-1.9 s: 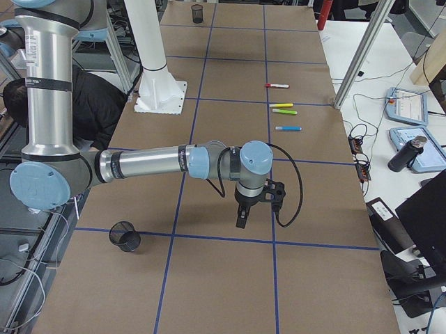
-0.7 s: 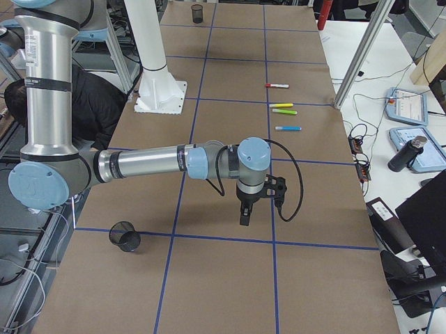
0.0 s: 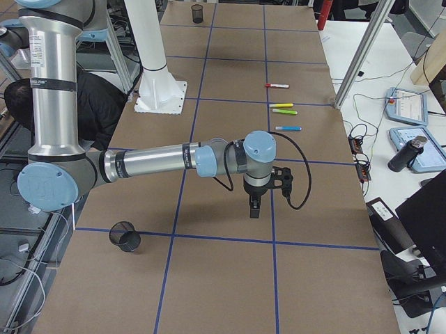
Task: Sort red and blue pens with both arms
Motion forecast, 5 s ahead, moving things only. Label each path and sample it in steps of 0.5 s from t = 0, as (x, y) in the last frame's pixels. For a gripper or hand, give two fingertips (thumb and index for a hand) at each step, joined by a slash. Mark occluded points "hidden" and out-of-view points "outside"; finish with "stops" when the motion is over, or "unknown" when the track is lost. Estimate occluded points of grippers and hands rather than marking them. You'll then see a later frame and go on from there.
white pen with red cap: (277, 86) (277, 86) (277, 86) (277, 86) (277, 86) (277, 86) (277, 86) (277, 86) (279, 82) (284, 74) (284, 53)
green-handled reacher tool: (72, 205) (66, 210) (60, 212) (71, 192) (77, 180) stops
robot's left gripper: outside/(254, 1) (268, 7)/(267, 10) (281, 29)/(278, 34) (278, 53)/(280, 60) (273, 71)/(274, 80) (271, 79)/(271, 86) (270, 82)/(270, 88) (268, 84)/(269, 89) (269, 86)/(269, 88) (276, 76)/(276, 77) (278, 56)/(279, 58)
robot's right gripper: (255, 192)/(254, 215) (261, 178)/(263, 199) (262, 167)/(268, 187) (266, 156)/(274, 174) (272, 145)/(276, 162) (276, 138)/(280, 155) (280, 136)/(284, 153) (281, 135)/(286, 152) (283, 135)/(287, 151) (284, 129)/(288, 144) (292, 124)/(296, 138)

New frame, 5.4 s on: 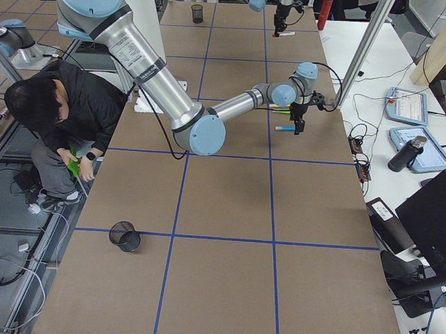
blue pen: (288, 128) (288, 128) (288, 128) (288, 128) (288, 128) (288, 128) (291, 127) (297, 126) (302, 124) (309, 130) (315, 137)
green-handled reacher tool: (78, 177) (74, 182) (70, 186) (70, 186) (73, 182) (77, 179) (78, 178) (77, 178) (76, 179) (75, 181) (73, 183)
robot's left gripper: (274, 36)/(275, 37) (267, 19)/(268, 20) (265, 2)/(265, 4) outside outside outside outside outside outside outside outside
robot's right gripper: (292, 121)/(296, 134) (290, 118)/(293, 130) (287, 118)/(289, 130) (284, 120)/(285, 131) (281, 124)/(282, 133) (280, 127)/(281, 134) (280, 129)/(280, 132) (283, 127)/(283, 129) (292, 124)/(292, 126) (299, 126)/(299, 128) (304, 136)/(306, 139)

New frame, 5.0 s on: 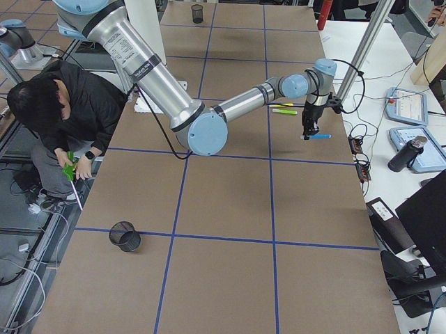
blue pen: (316, 137) (308, 152) (301, 166) (293, 180) (278, 189) (263, 197) (254, 204) (244, 210) (220, 221) (196, 232) (173, 239)
green-handled reacher tool: (73, 183) (77, 186) (82, 189) (86, 192) (81, 194) (76, 195) (63, 209) (46, 226) (35, 224) (23, 222) (17, 214)
hand on the left: (72, 164)/(65, 169) (77, 169)/(70, 174) (82, 173)/(75, 178) (87, 177)/(80, 183) (83, 178)/(76, 183) (79, 178)/(71, 183) (73, 175)/(65, 179) (66, 170)/(59, 173) outside outside outside
hand on the right: (74, 170)/(77, 179) (78, 172)/(82, 180) (81, 173)/(86, 182) (85, 175)/(90, 183) outside outside outside outside outside outside outside
robot's left gripper: outside outside outside outside outside outside (193, 0)/(195, 1) (190, 0)/(197, 1) outside outside outside
robot's right gripper: (304, 137)/(306, 139) (302, 150)/(304, 153) (291, 160)/(293, 163) (282, 180)/(284, 183) (265, 191)/(267, 194) (248, 197)/(250, 201) (240, 202)/(242, 205) (234, 207)/(236, 211) (217, 219)/(217, 224) (186, 229)/(185, 233) (158, 235)/(156, 239)

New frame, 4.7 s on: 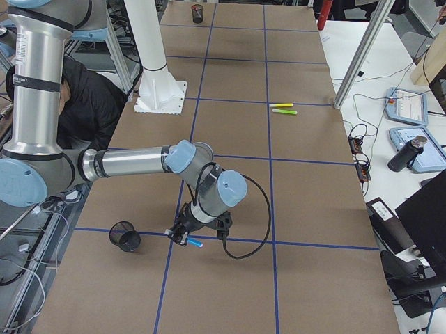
blue pen: (184, 238) (162, 240) (139, 241) (124, 232) (112, 222) hidden hidden hidden hidden (123, 237) (123, 237)
green-handled reacher tool: (17, 221) (17, 207) (17, 193) (17, 192) (18, 194) (19, 196) (20, 196) (20, 193) (21, 190) (20, 191) (18, 197)
robot's right gripper: (171, 232)/(170, 237) (144, 235)/(142, 239) (126, 232)/(123, 237) (113, 219)/(110, 223) (106, 209)/(103, 213) (106, 212)/(102, 215) (111, 209)/(98, 221) (125, 210)/(105, 230) (147, 233)/(128, 255) (182, 253)/(165, 275) (214, 240)/(201, 264)

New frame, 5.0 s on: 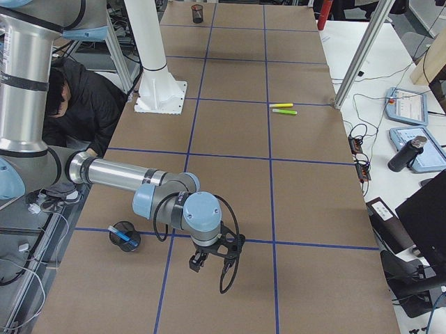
green-handled reacher tool: (17, 198) (25, 206) (31, 214) hidden hidden hidden hidden (31, 159) (31, 159) (31, 159) (31, 155)
robot's right gripper: (215, 239)/(202, 264) (230, 229)/(221, 255) (248, 210)/(240, 235) (257, 200)/(250, 224) (261, 196)/(254, 219) (263, 195)/(257, 218) (263, 196)/(257, 219) (260, 202)/(253, 224) stops

